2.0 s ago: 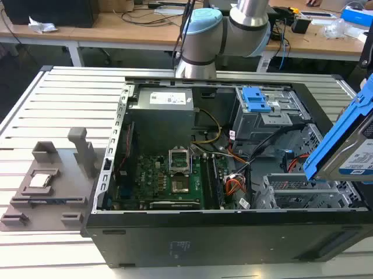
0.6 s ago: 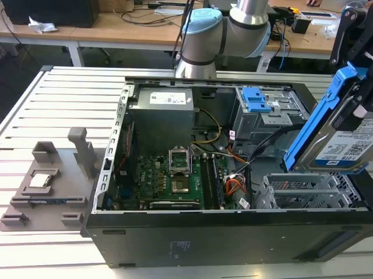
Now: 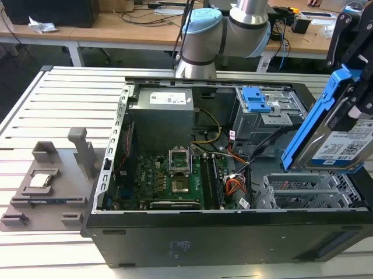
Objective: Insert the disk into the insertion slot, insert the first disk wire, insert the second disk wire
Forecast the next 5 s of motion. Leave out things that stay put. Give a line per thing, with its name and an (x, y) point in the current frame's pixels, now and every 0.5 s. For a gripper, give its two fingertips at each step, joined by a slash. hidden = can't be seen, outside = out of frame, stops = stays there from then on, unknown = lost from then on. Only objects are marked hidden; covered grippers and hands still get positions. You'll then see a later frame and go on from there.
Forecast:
hard disk in blue caddy: (344, 125) (342, 128) (339, 131) (337, 134) (334, 137) (332, 140) (330, 143) (327, 146) (325, 149) (323, 151) (321, 154)
gripper: (327, 111)/(339, 126) (325, 114)/(336, 129) (323, 117)/(334, 132) (321, 121)/(331, 136) (318, 126)/(327, 142) (316, 130)/(325, 145) (314, 132)/(323, 147) (312, 134)/(321, 149) (310, 136)/(318, 151) (307, 140)/(316, 155) (305, 144)/(313, 158)

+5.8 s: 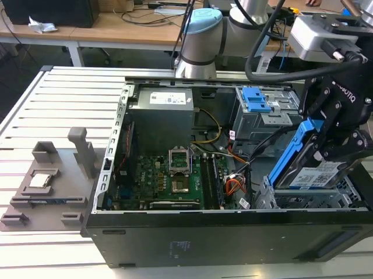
hard disk in blue caddy: (318, 158) (315, 162) (314, 162) (307, 173) (295, 191) stops
gripper: (302, 149)/(310, 163) (300, 152)/(308, 166) (299, 153)/(307, 168) (299, 153)/(307, 168) (298, 151)/(308, 170) (298, 151)/(308, 170) (300, 156)/(305, 166) (302, 161)/(303, 161) (302, 161)/(303, 161) (302, 161)/(302, 162) (299, 165)/(300, 166)

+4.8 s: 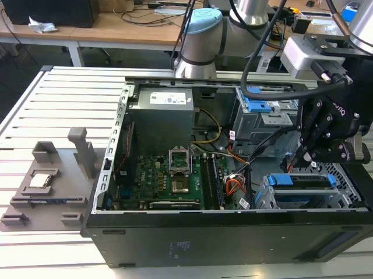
gripper: (300, 164)/(301, 164) (299, 167)/(299, 167) (297, 170)/(297, 171) (296, 171)/(296, 172) (295, 173)/(295, 174) (298, 174)/(298, 174) (308, 174)/(308, 174) (315, 174)/(315, 174) stops

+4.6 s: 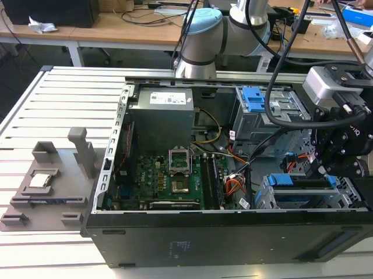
gripper: (315, 174)/(315, 174) (313, 171)/(317, 178) (313, 169)/(318, 179) (315, 166)/(320, 176) (313, 159)/(319, 169) (313, 160)/(320, 169) (313, 160)/(322, 170) (313, 160)/(322, 170) (317, 158)/(326, 167) (319, 153)/(328, 163) (319, 151)/(328, 159)

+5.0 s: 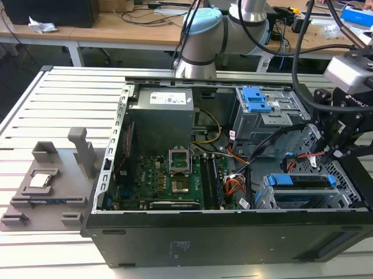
gripper: (319, 151)/(328, 159) (321, 150)/(330, 158) (325, 149)/(334, 157) (326, 149)/(335, 158) (327, 150)/(336, 158) (329, 151)/(337, 160) (329, 151)/(337, 160) (332, 154)/(334, 157) stops

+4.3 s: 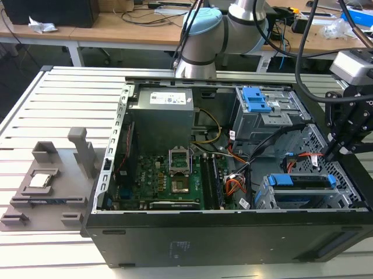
red and orange disk power wire: (308, 156) (306, 157) (303, 157) (301, 157) (300, 158) (300, 158) (299, 159) (299, 159) (299, 161) stops
gripper: (332, 154)/(334, 157) (332, 153)/(335, 156) (326, 155)/(329, 158) (322, 157)/(324, 160) (319, 161)/(322, 164) (317, 161)/(319, 164) (317, 161)/(318, 164) (316, 161)/(317, 164) (317, 163)/(318, 166) (317, 165)/(319, 168) (316, 168)/(317, 171)

